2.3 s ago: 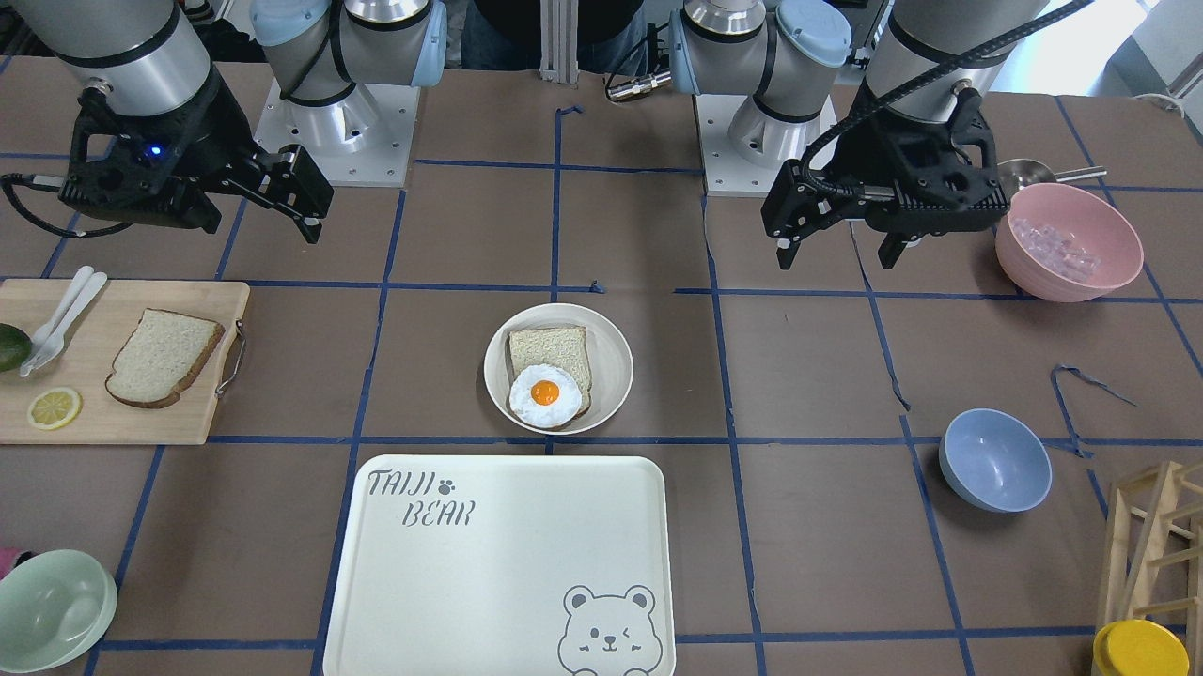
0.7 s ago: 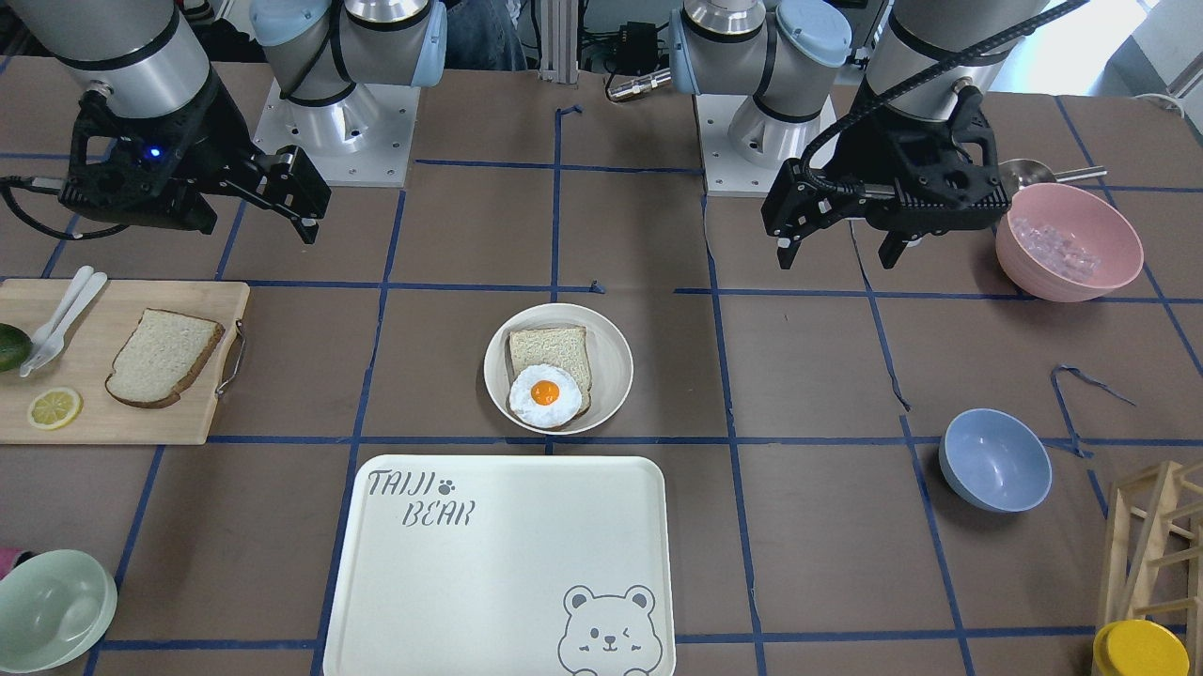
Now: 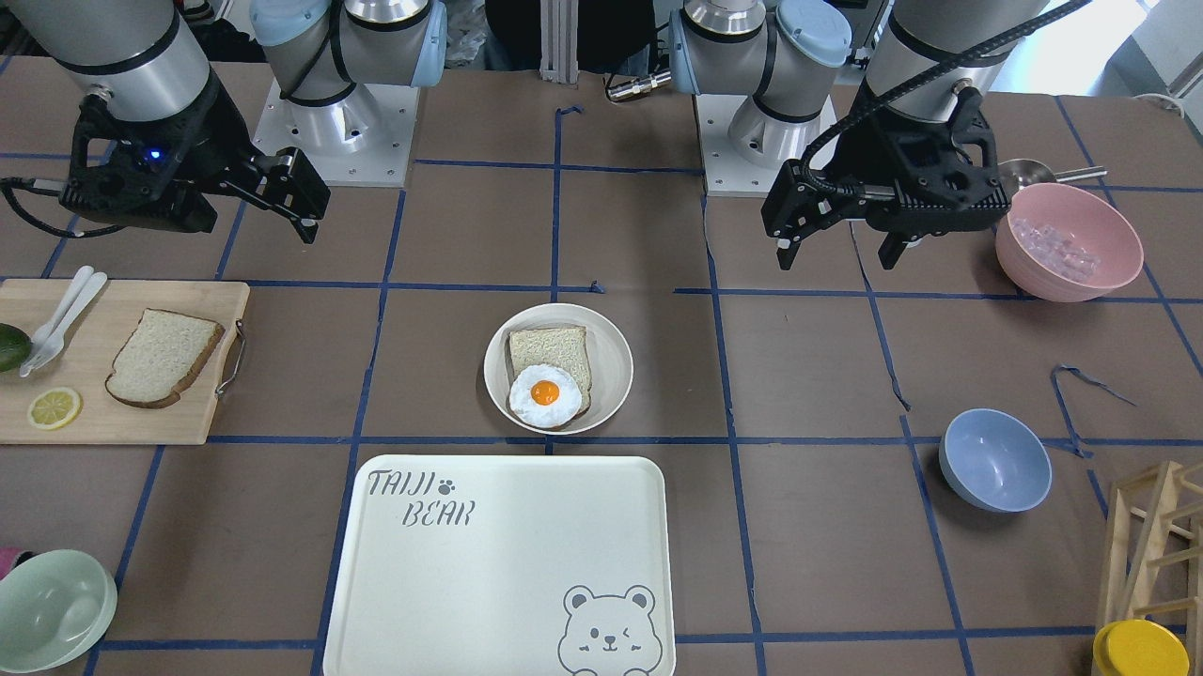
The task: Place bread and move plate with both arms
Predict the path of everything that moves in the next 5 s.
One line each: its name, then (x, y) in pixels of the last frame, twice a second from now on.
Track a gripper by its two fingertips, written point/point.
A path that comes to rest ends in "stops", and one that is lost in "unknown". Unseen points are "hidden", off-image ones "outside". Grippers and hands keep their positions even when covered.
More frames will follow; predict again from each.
robot's right gripper: (310, 236)/(218, 226) (310, 236)/(218, 226) (312, 237)/(221, 226) (309, 238)/(219, 228) (266, 249)/(176, 233) (143, 286)/(63, 255) (147, 359)/(81, 324) (163, 407)/(107, 369) (180, 411)/(136, 379) (183, 412)/(142, 382) (176, 401)/(156, 386)

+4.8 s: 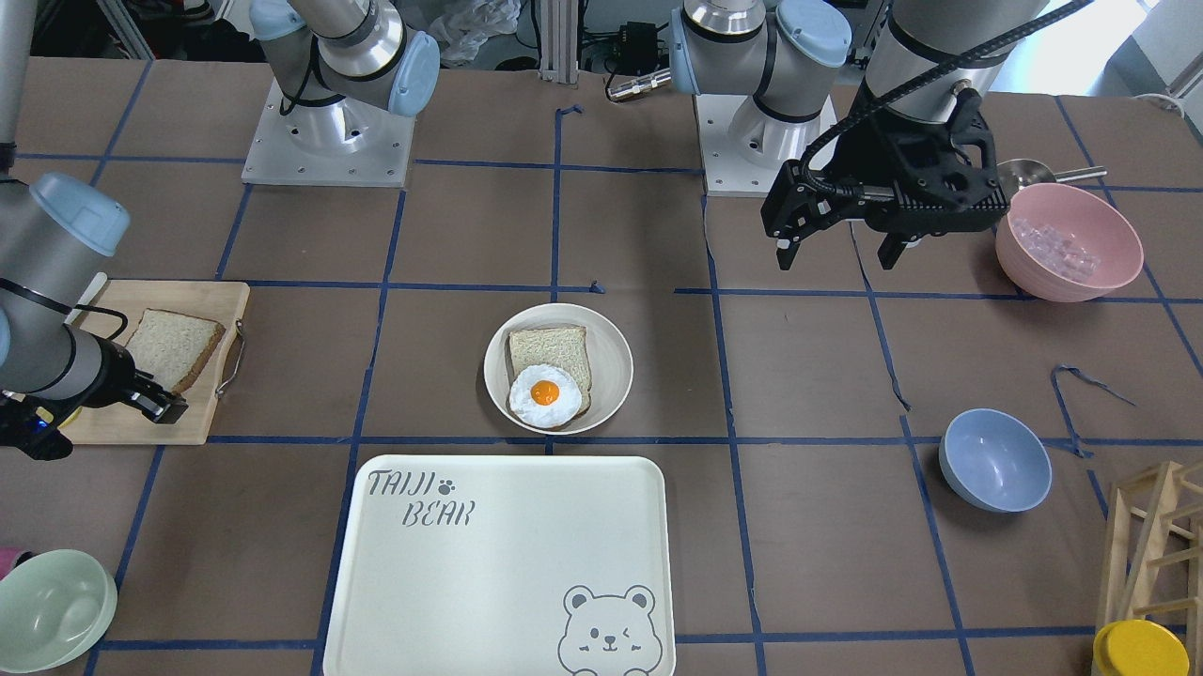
bread slice with dark crust: (163, 357) (160, 354) (156, 352) (153, 350) (150, 343) (158, 326) (169, 310) (222, 306) (329, 309) (456, 305) (506, 308)
robot's right gripper: (180, 406)/(146, 382) (175, 398)/(158, 386) (169, 382)/(163, 378) (159, 374)/(159, 374) (140, 355)/(140, 355) (133, 306)/(133, 306) (128, 278)/(127, 278) (191, 276)/(191, 276) (318, 279)/(317, 279) (460, 279)/(459, 279) (522, 267)/(521, 266)

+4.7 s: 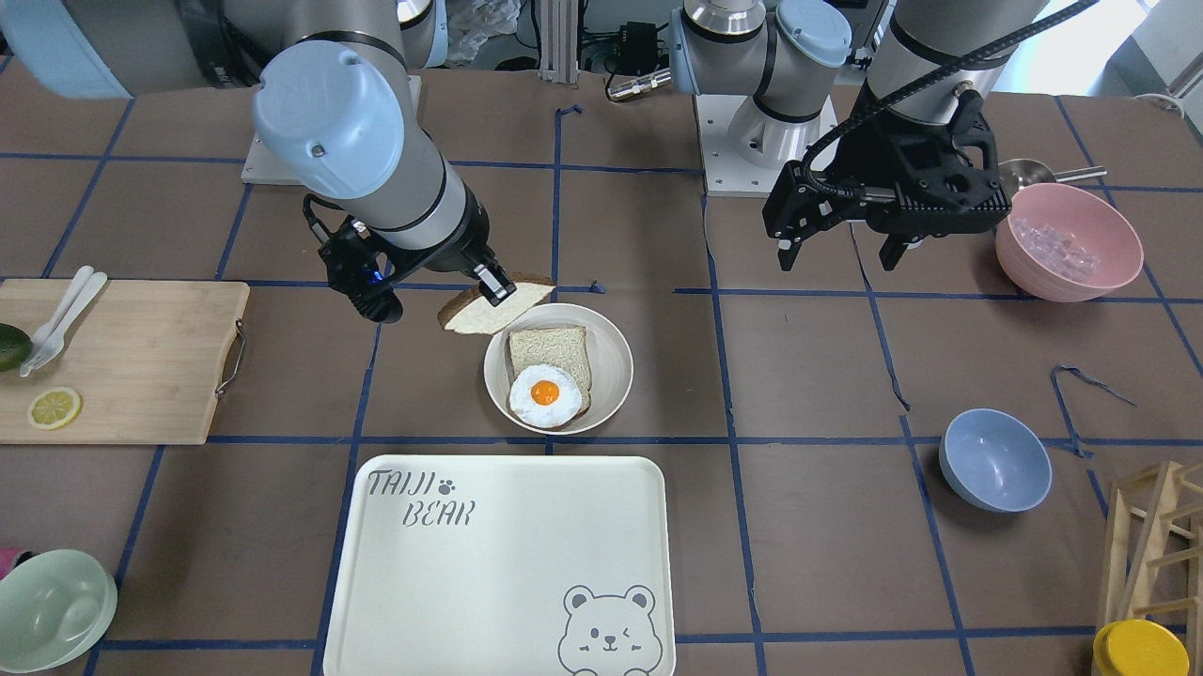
bread slice with dark crust: (496, 304) (510, 310) (524, 316) (529, 329) (533, 342) (541, 360) (553, 383) stops
robot's right gripper: (491, 274)/(491, 273) (529, 267)/(529, 266) (529, 284)/(528, 284) (520, 308)/(519, 307) (536, 332)/(536, 332) (551, 356)/(551, 356) (563, 372)/(544, 353) (545, 377)/(486, 335) (400, 375)/(324, 344) (309, 293)/(219, 274) (306, 241)/(213, 229)

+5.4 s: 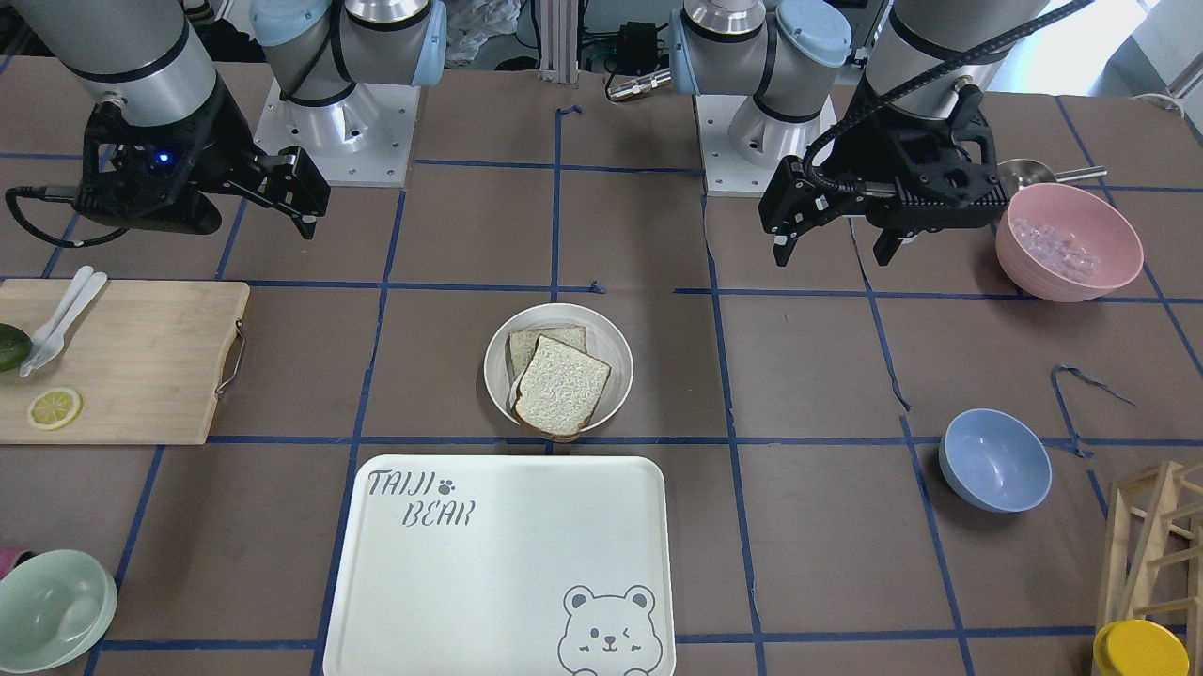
bread slice with dark crust: (560, 389) (560, 389) (560, 389) (560, 389) (560, 389) (560, 389) (564, 389) (569, 390) (565, 396) (555, 404) (543, 437)
round white plate: (558, 368) (558, 368) (558, 368) (558, 368) (558, 368) (558, 368) (560, 369) (561, 371) (557, 376) (550, 383) (539, 413)
pale square bread slice: (549, 366) (549, 366) (549, 366) (549, 366) (549, 366) (549, 366) (550, 367) (552, 369) (548, 374) (542, 381) (532, 410)
robot's left gripper: (873, 259)/(781, 261) (864, 271)/(776, 279) (802, 314)/(726, 325) (717, 347)/(650, 357) (684, 342)/(623, 349) (675, 348)/(617, 355) (662, 361)/(612, 366) (637, 367)/(620, 368) (625, 369)/(621, 369) (617, 371)/(614, 371) (615, 378)/(612, 378)

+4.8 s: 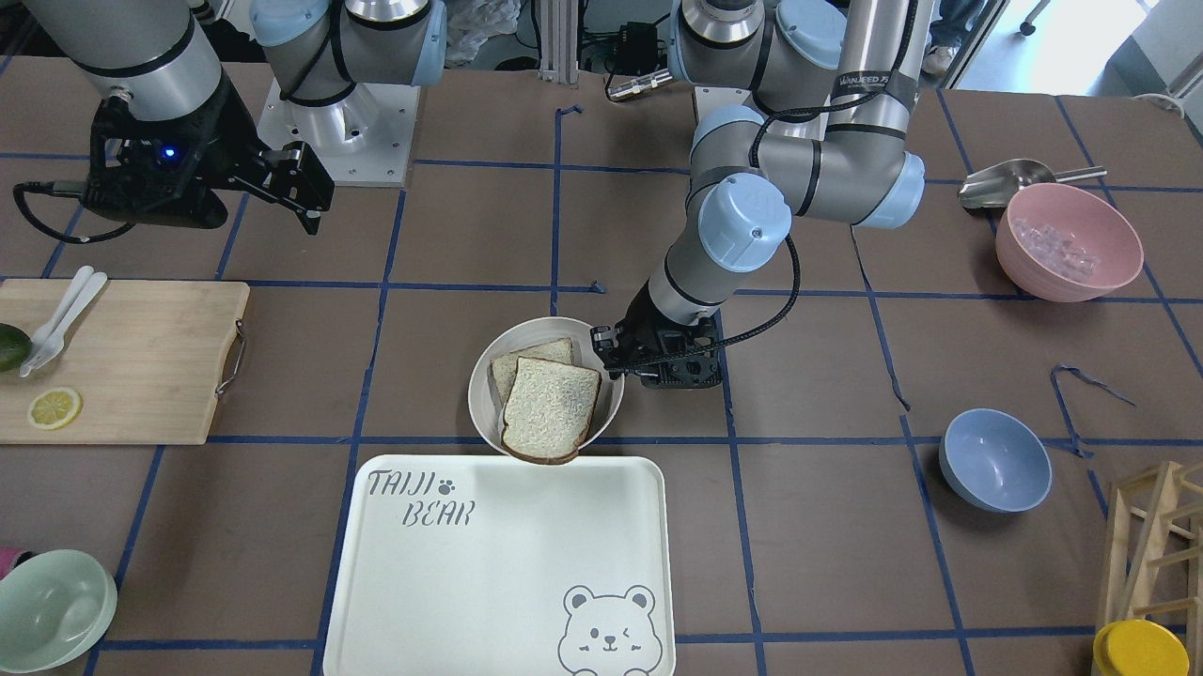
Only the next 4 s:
bread slice with dark crust: (549, 409) (533, 479) (522, 541) (518, 583) (521, 601) stops
round white plate: (545, 387) (531, 453) (519, 512) (513, 553) (508, 571) stops
pale square bread slice: (538, 385) (523, 449) (512, 506) (506, 546) (500, 561) stops
robot's left gripper: (615, 373)/(612, 373) (612, 408)/(609, 409) (599, 508)/(596, 508) (593, 545)/(589, 545) (600, 546)/(581, 549) (675, 493)/(597, 497) (809, 355)/(712, 350) (888, 248)/(788, 246) (872, 263)/(774, 253)

